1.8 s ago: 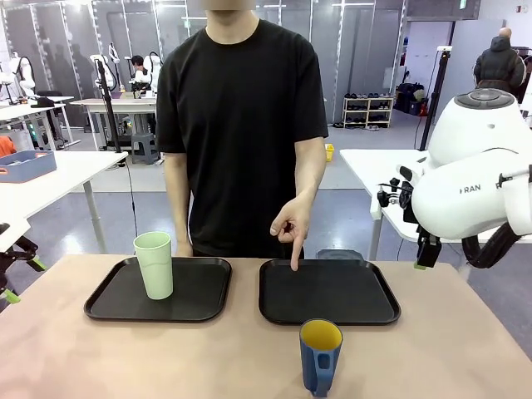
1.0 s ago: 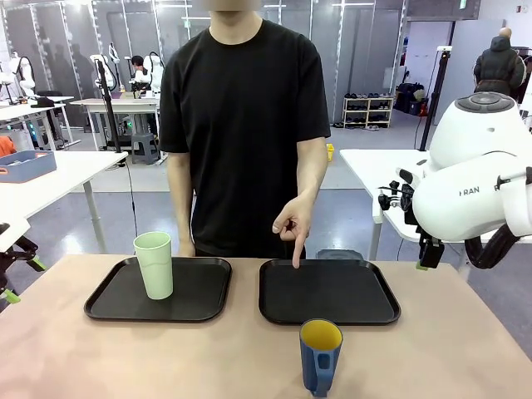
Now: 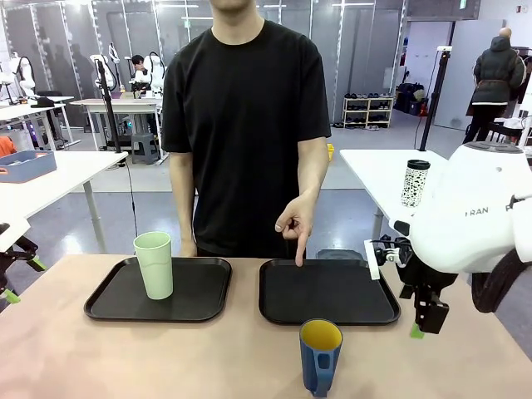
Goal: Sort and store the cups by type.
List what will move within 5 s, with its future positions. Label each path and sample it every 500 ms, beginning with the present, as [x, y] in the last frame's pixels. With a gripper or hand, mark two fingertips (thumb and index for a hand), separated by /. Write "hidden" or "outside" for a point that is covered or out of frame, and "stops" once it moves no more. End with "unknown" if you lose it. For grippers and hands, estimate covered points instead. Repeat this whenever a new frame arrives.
robot's right gripper: [405, 301]/[414, 336] [385, 316]/[396, 351] [370, 329]/[382, 362] [370, 330]/[381, 365] [364, 339]/[379, 377] [366, 327]/[382, 364] [366, 327]/[381, 364] [365, 328]/[380, 365] [349, 330]/[362, 367] [339, 335]/[352, 371] [331, 339]/[342, 374]

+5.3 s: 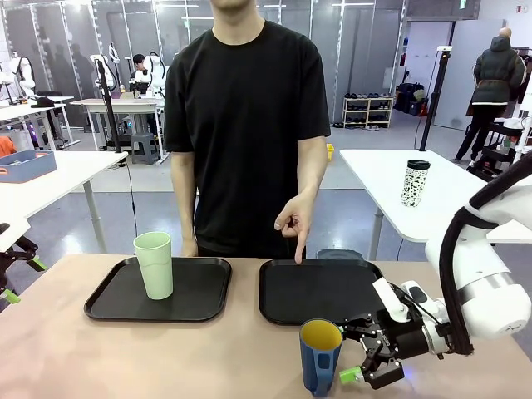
blue mug with yellow interior: [320, 357] [319, 357] [317, 357] [317, 357] [317, 357] [315, 355] [315, 348] [315, 340] [319, 327] [321, 325] [327, 299]
hand on the right: [277, 229]/[298, 263] [276, 230]/[297, 264] [275, 231]/[296, 265] [275, 232]/[296, 267] [275, 233]/[297, 268] [277, 234]/[298, 269] [294, 246]/[307, 265] [307, 257]/[314, 262] [303, 258]/[310, 265] stops
robot's right gripper: [327, 343]/[339, 377] [319, 342]/[331, 376] [309, 335]/[320, 369] [304, 344]/[316, 377] [300, 345]/[312, 378] [297, 349]/[306, 375] [295, 348]/[304, 373] [295, 332]/[304, 359] [299, 320]/[308, 349] [299, 322]/[309, 351] [311, 295]/[317, 320]

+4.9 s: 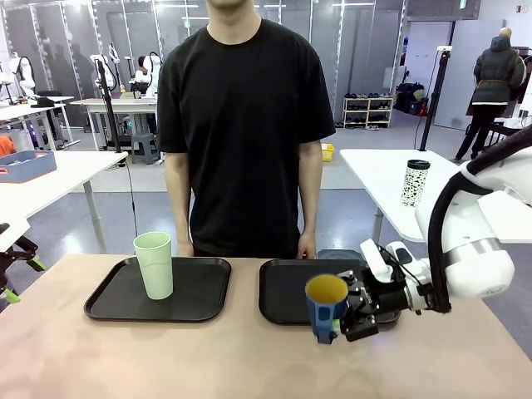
blue mug with yellow interior: [326, 307] [333, 266] [336, 252] [338, 253] [337, 263] [333, 273] [331, 278] stops
robot's right gripper: [308, 303]/[315, 330] [320, 260]/[323, 280] [323, 248]/[326, 266] [325, 246]/[327, 263] [324, 260]/[326, 276] [319, 269]/[321, 284] [318, 273]/[320, 289] [319, 271]/[322, 291] [322, 272]/[325, 291] [332, 275]/[337, 294] [350, 275]/[356, 295]

